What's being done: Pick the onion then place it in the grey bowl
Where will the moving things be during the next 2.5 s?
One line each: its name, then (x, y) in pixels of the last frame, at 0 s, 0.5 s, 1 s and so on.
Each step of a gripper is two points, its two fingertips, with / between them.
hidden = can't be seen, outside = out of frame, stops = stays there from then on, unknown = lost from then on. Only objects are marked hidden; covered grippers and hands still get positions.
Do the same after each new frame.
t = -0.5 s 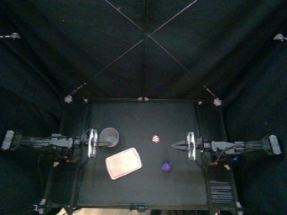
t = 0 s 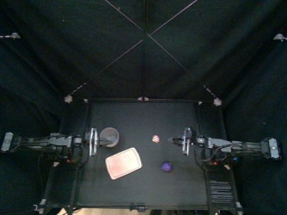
right gripper: (168, 140)/(168, 139) (166, 140)/(167, 130) (159, 142)/(161, 131) (153, 143)/(156, 133) stops

